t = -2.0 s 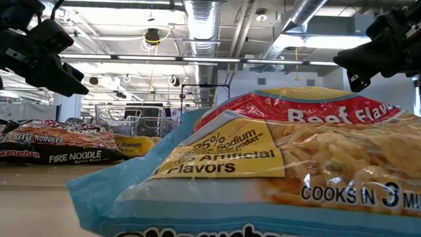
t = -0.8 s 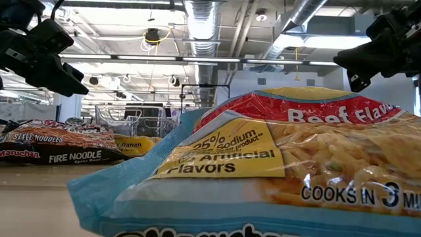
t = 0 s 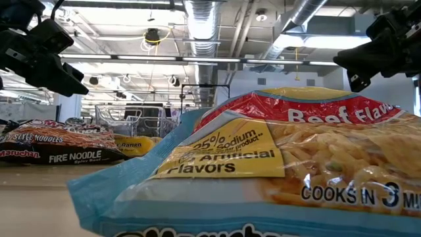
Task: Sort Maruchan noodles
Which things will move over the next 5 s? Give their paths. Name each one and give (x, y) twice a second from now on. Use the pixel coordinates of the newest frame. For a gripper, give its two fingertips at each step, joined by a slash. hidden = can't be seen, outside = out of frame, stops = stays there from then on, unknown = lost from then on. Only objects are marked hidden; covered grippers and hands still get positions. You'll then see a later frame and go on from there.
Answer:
robot's right gripper: (339, 54)/(334, 60) (339, 54)/(334, 60) (339, 54)/(334, 60) (339, 54)/(334, 60) (339, 54)/(334, 60) (339, 54)/(334, 60) (339, 54)/(334, 60) (339, 54)/(334, 60) (339, 54)/(334, 60) (339, 51)/(334, 57) outside

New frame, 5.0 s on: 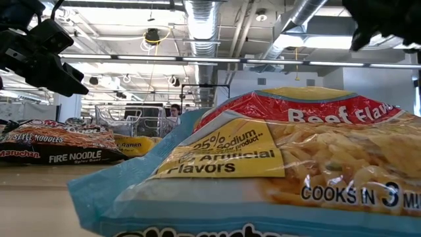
robot's right gripper: outside outside outside (318, 12)/(316, 23) (325, 33)/(323, 46) (342, 64)/(340, 76) (368, 92)/(352, 101) (380, 116)/(361, 122) (374, 119)/(357, 122) (376, 118)/(359, 122) (377, 121)/(361, 124)

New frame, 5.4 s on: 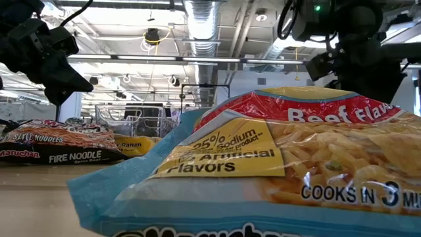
black Fire Noodle packet: hidden hidden hidden hidden (313, 86) (286, 77) (285, 86) hidden hidden hidden hidden
robot's right gripper: (378, 126)/(362, 129) (389, 150)/(377, 150) (380, 141)/(379, 141) (356, 112)/(355, 112) (302, 69)/(302, 69) (277, 63)/(277, 63) (280, 73)/(280, 73) (284, 96)/(284, 96) (281, 116)/(281, 116) (280, 120)/(280, 119) (279, 121)/(281, 118)

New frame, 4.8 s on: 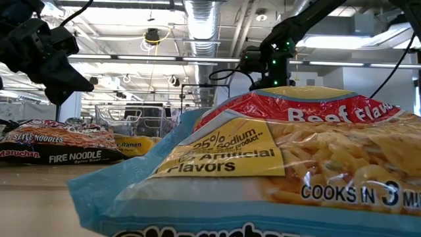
robot's left gripper: (91, 87)/(91, 87) (91, 87)/(91, 87) (91, 87)/(91, 87) (101, 75)/(99, 68) (110, 33)/(105, 21) (109, 3)/outside outside outside (48, 25)/outside (18, 65)/outside outside
robot's right gripper: (279, 121)/(280, 118) (278, 114)/(280, 111) (268, 86)/(270, 83) (264, 58)/(267, 57) (260, 36)/(263, 36) (256, 27)/(259, 27) (256, 26)/(259, 26) (255, 23)/(258, 23) (256, 23)/(258, 24) (265, 32)/(267, 32) (266, 34)/(268, 34)

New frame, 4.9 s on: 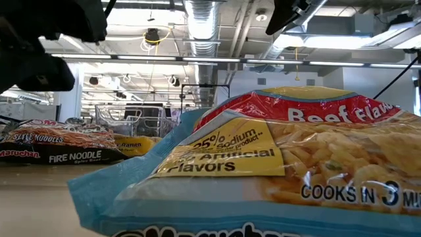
light blue Maruchan ramen packet: hidden hidden hidden hidden hidden hidden hidden (0, 128) (28, 140) (69, 140) (77, 140)
robot's left gripper: outside outside outside outside outside outside outside outside (82, 101)/(82, 101) (127, 106)/(127, 106) (136, 105)/(136, 105)
robot's right gripper: (266, 34)/(269, 34) (265, 34)/(268, 34) (265, 34)/(268, 34) (265, 34)/(268, 34) (266, 34)/(268, 35) (266, 34)/(268, 34) (266, 34)/(268, 34) (266, 34)/(268, 34) (265, 33)/(267, 34) (269, 12)/(268, 18) (251, 22)/(250, 28)

